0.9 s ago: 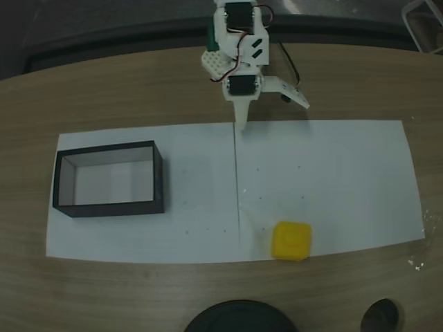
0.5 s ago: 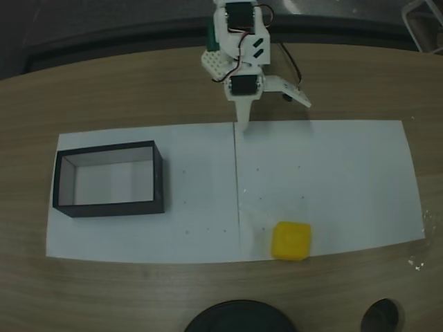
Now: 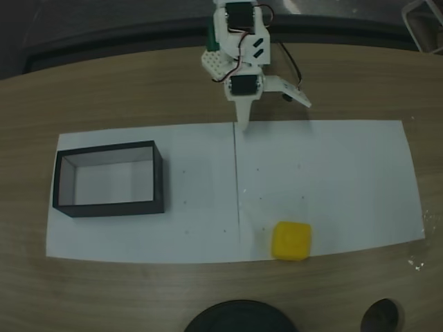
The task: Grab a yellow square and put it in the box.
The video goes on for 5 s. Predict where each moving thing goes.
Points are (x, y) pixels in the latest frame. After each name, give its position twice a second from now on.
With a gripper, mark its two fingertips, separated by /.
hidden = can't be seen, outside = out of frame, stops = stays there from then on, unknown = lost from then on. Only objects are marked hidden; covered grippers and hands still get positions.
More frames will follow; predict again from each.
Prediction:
yellow block: (291, 241) (291, 241) (291, 241) (291, 241) (291, 241) (291, 241) (291, 241) (291, 241) (289, 238) (257, 249) (154, 209)
white robot gripper: (243, 131)/(243, 127) (243, 131)/(243, 127) (241, 133)/(241, 130) (264, 121)/(256, 121) (295, 174)/(286, 167) (312, 231)/(299, 205) (322, 252)/(306, 217) (308, 263)/(294, 225) (296, 261)/(287, 229) (260, 264)/(257, 237) (147, 218)/(161, 204)

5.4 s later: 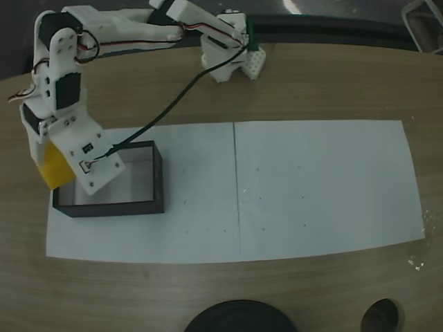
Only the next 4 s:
yellow block: (59, 165) (71, 172) (81, 181) (89, 188) stops
white robot gripper: (42, 171)/(72, 168) (91, 185)/(113, 178) (142, 201)/(155, 188) (202, 188)/(206, 172) outside outside (237, 124)/(237, 120) (233, 143)/(233, 139) (236, 140)/(236, 136)

